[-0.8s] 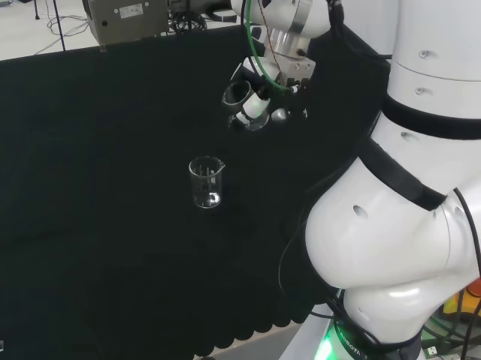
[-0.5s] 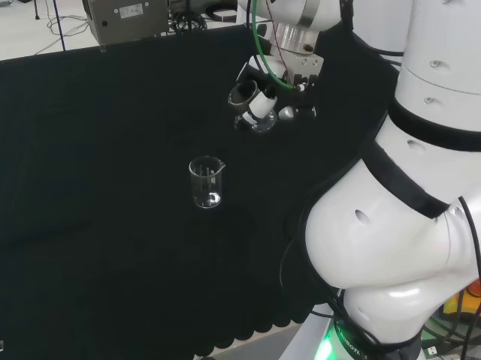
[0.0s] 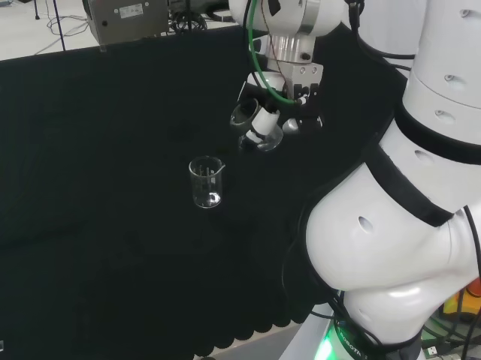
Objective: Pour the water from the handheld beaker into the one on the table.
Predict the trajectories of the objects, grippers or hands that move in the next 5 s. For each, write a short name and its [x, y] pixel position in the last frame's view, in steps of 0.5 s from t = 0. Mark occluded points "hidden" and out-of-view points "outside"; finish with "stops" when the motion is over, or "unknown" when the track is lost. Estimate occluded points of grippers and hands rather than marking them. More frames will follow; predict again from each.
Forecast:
clear glass beaker: [256, 125] [251, 131] [245, 136] [242, 141] [239, 142] [237, 144] [235, 145] [235, 145] [234, 143] stops
robot's hand: [240, 136] [236, 149] [230, 155] [231, 158] stops

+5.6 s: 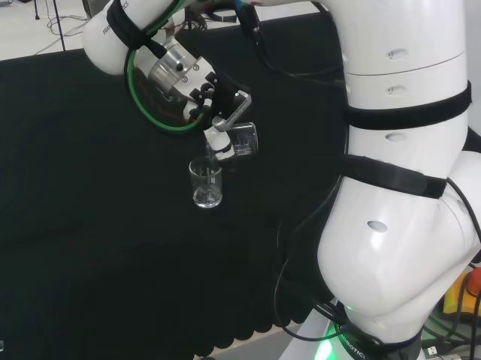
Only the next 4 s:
clear glass beaker: [232, 141] [230, 141] [228, 143] [226, 144] [226, 141] [226, 139] [226, 134] [227, 126] [227, 122]
robot's hand: [229, 159] [228, 159] [227, 159] [224, 161] [224, 162] [221, 160] [217, 152] [214, 141] unknown

